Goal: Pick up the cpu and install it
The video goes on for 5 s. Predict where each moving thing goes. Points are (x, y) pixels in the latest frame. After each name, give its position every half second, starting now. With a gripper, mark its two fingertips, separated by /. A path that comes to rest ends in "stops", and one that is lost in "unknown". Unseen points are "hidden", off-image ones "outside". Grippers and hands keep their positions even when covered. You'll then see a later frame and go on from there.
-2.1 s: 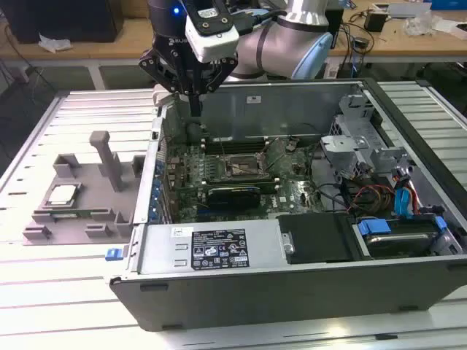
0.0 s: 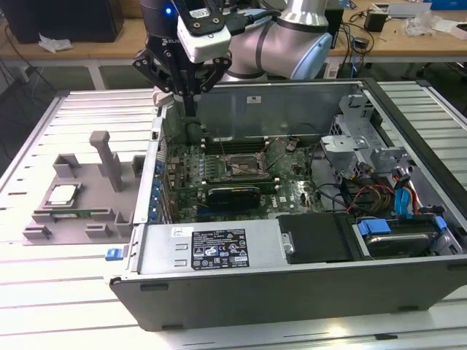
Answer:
gripper: (193, 114)/(193, 114) (185, 114)/(185, 114) (179, 114)/(179, 114) (172, 114)/(172, 114) (166, 114)/(165, 114) (158, 114)/(157, 114) (150, 115)/(150, 115) (143, 115)/(142, 115) (136, 115)/(135, 115) (130, 115)/(130, 115) (126, 115)/(125, 115)

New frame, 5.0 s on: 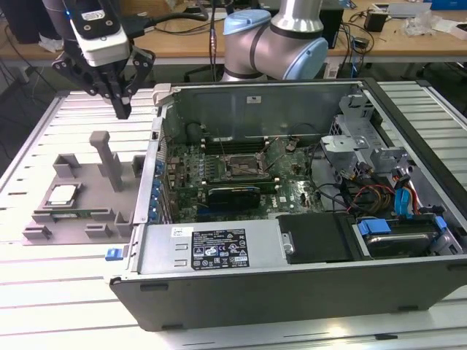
gripper: (126, 115)/(125, 115) (120, 115)/(120, 115) (113, 115)/(113, 115) (108, 115)/(108, 115) (104, 115)/(104, 115) (98, 116)/(98, 116) (91, 117)/(91, 117) (87, 117)/(86, 117) (83, 117)/(83, 117) (81, 118)/(80, 118) (78, 118)/(78, 118)

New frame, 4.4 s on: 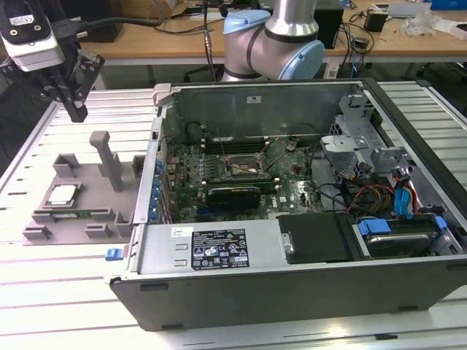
gripper: (81, 118)/(81, 118) (79, 118)/(78, 118) (75, 118)/(75, 118) (72, 118)/(72, 118) (66, 120)/(66, 120) (60, 124)/(60, 124) (55, 126)/(55, 126) (48, 129)/(48, 129) (41, 133)/(41, 133) (31, 139)/(30, 139) (31, 141)/(31, 141)

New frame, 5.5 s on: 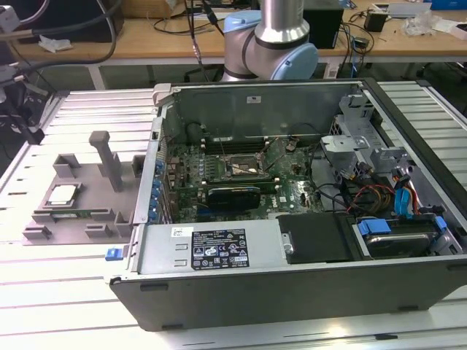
gripper: (36, 139)/(36, 139) (42, 140)/(41, 140) (45, 144)/(45, 144) (45, 144)/(45, 144) (45, 144)/(45, 144) (45, 145)/(45, 145) (47, 150)/(47, 150) (47, 154)/(47, 154) (47, 159)/(47, 159) (50, 165)/(49, 165) (53, 171)/(53, 171)

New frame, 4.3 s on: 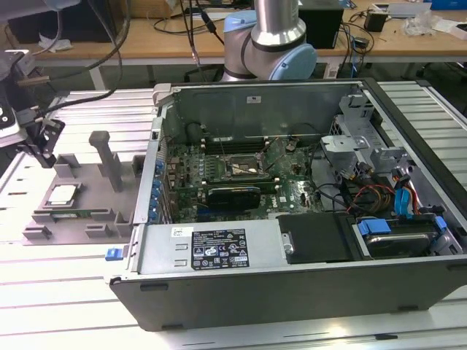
gripper: (48, 162)/(48, 162) (52, 169)/(52, 169) (54, 174)/(54, 174) (55, 180)/(55, 180) (57, 183)/(57, 183) (59, 187)/(58, 187) (60, 190)/(60, 190) (60, 190)/(60, 190) (63, 190)/(58, 190) (70, 189)/(49, 190) (74, 190)/(48, 191)

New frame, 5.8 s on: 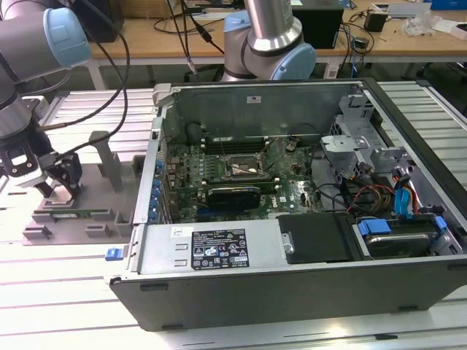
square silver CPU chip: (62, 195) (62, 195) (62, 195) (62, 195) (62, 195) (62, 194) (60, 191) (56, 186) (52, 181) (48, 176) (45, 170)
gripper: (74, 192)/(49, 193) (74, 193)/(49, 193) (75, 193)/(50, 194) (75, 193)/(50, 194) (74, 193)/(51, 194) (74, 194)/(51, 194) (72, 191)/(50, 192) (70, 187)/(47, 188) (66, 182)/(43, 182) (63, 175)/(39, 176) (60, 170)/(35, 171)

